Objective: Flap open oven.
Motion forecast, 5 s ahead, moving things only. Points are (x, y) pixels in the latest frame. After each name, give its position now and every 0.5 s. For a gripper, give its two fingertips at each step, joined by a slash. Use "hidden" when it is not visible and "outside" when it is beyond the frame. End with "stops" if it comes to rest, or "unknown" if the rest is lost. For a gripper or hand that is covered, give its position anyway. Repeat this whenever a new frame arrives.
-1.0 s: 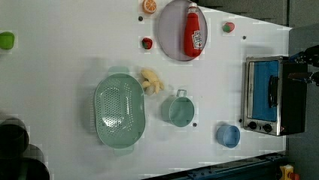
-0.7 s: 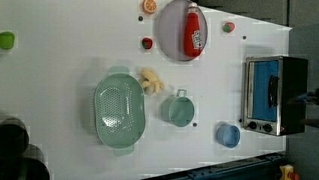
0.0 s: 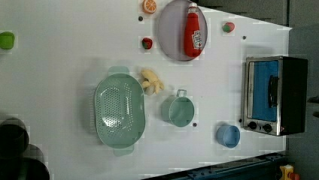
blue toaster oven door: (265, 91) (265, 91) (265, 91) (265, 91) (265, 91) (265, 91) (265, 91) (263, 91) (256, 90) (246, 90) (238, 89)
robot gripper: (316, 116)/(308, 101) (295, 117)/(292, 112) (301, 114)/(299, 111) (301, 103)/(300, 101) (291, 97)/(289, 95) (280, 96)/(280, 94) (274, 95)/(273, 93) (268, 94)/(267, 92) (253, 93)/(253, 91) (237, 93)/(236, 91) (227, 94)/(227, 92)

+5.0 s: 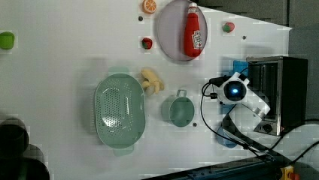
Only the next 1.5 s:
robot gripper: (228, 94)/(227, 92) (242, 87)/(241, 84) (264, 79)/(263, 76) (280, 74)/(280, 71)

